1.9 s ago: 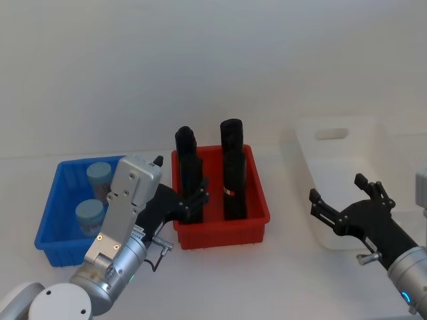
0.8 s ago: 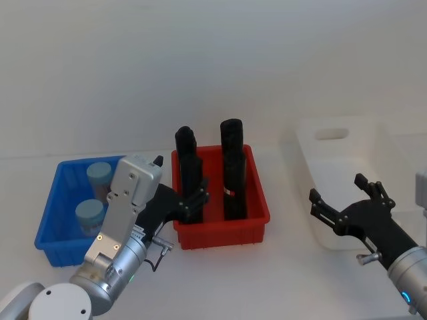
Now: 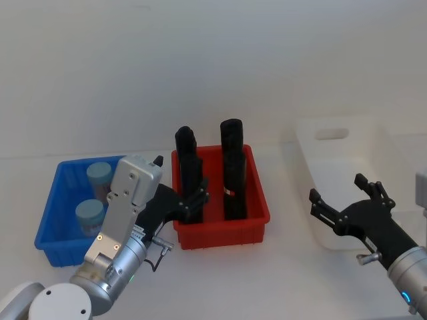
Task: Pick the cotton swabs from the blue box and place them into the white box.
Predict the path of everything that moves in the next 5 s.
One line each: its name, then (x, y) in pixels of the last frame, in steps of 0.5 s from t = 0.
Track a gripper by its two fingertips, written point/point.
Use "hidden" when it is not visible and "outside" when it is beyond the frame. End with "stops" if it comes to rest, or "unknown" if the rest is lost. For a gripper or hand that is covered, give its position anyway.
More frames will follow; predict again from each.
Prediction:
cotton swab jar with light blue lid: (91, 218) (91, 218) (91, 218) (91, 218) (91, 218) (91, 218) (91, 218) (91, 218) (94, 213) (96, 208) (100, 191)
robot's left gripper: (160, 162)/(203, 182) (157, 162)/(200, 182) (135, 164)/(177, 180) (101, 172)/(143, 182) (82, 184)/(122, 191) (70, 196)/(110, 201) (68, 202)/(107, 206) (72, 204)/(108, 207) (80, 205)/(105, 207) (81, 198)/(105, 201) (81, 169)/(107, 173)

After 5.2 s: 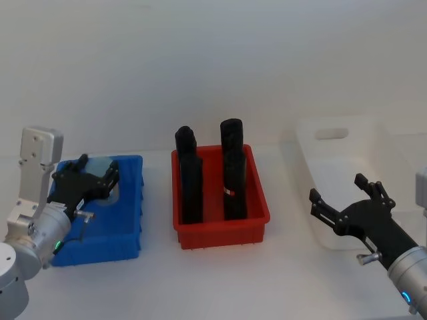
cotton swab jar with light blue lid: (102, 181) (123, 169) (153, 161) (188, 158) (211, 156) (218, 155) (221, 155) stops
robot's left gripper: (86, 160)/(113, 166) (108, 146)/(134, 154) (139, 136)/(163, 147) (179, 129)/(201, 142) (201, 126)/(222, 140) (208, 125)/(229, 139) stops
robot's right gripper: (312, 193)/(356, 178) (312, 193)/(356, 178) (312, 193)/(356, 178) (312, 193)/(356, 178) (312, 193)/(356, 178) (310, 194)/(352, 178) (291, 201)/(330, 180) (284, 202)/(323, 180) (289, 200)/(328, 179) (285, 198)/(324, 178) (273, 194)/(311, 173)

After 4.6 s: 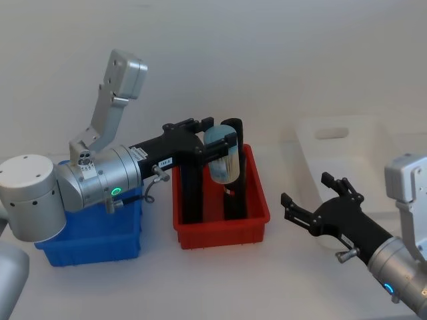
robot's right gripper: (283, 198)/(322, 177) (270, 194)/(308, 172) (255, 191)/(291, 166) (244, 186)/(278, 160) (231, 183)/(264, 156) (220, 181)/(251, 154) (210, 180)/(240, 153) (204, 177)/(231, 151) (205, 172)/(223, 154) (205, 171)/(223, 154) (208, 170)/(227, 153)

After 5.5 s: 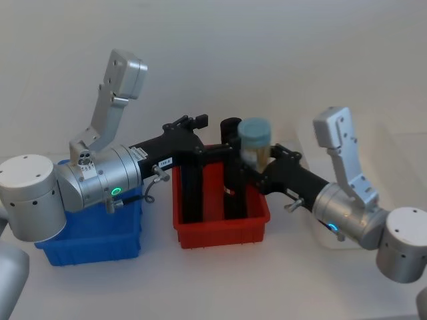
cotton swab jar with light blue lid: (255, 146) (306, 141) (349, 159) (386, 187) (367, 191) (348, 195) (336, 198) stops
robot's left gripper: (205, 121)/(236, 143) (205, 121)/(236, 143) (205, 121)/(236, 143) (205, 121)/(237, 143) (205, 121)/(236, 143) (205, 121)/(236, 143) (205, 122)/(236, 144) (195, 133)/(229, 155) (182, 145)/(220, 167) (169, 155)/(210, 177) (160, 162)/(203, 182)
robot's right gripper: (239, 161)/(259, 146) (286, 153)/(309, 142) (342, 156)/(368, 149) (370, 167)/(403, 162) (374, 172)/(416, 167) (375, 169)/(418, 165) (375, 168)/(417, 164) (349, 177)/(392, 168) (316, 191)/(360, 176) (312, 193)/(356, 178) (312, 193)/(356, 178)

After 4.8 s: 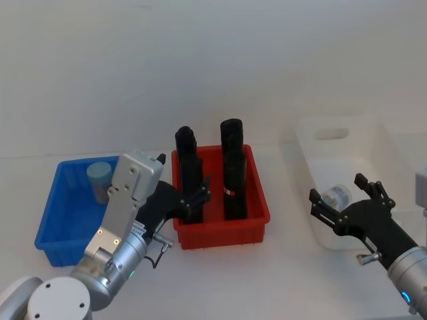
robot's right gripper: (312, 193)/(356, 178) (312, 193)/(356, 178) (312, 193)/(356, 178) (312, 193)/(356, 178) (312, 193)/(356, 178) (312, 193)/(356, 178) (309, 192)/(351, 176) (287, 187)/(326, 168) (268, 185)/(305, 165) (253, 180)/(287, 160) (239, 176)/(271, 156)

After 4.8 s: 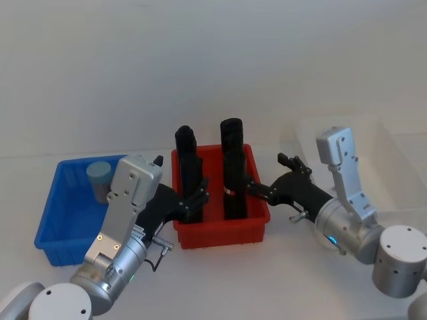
black roll of bags: (235, 185) (235, 185) (235, 185) (234, 185) (232, 178) (242, 152) (271, 131) (317, 125) (350, 132) (366, 177) (374, 214)
robot's right gripper: (245, 177)/(278, 157) (231, 176)/(262, 156) (221, 178)/(251, 158) (222, 173)/(240, 162) (222, 162)/(236, 153) (231, 134)/(244, 126) (264, 112)/(278, 106) (314, 105)/(330, 100) (349, 112)/(365, 108) (351, 119)/(385, 112) (348, 122)/(395, 113)

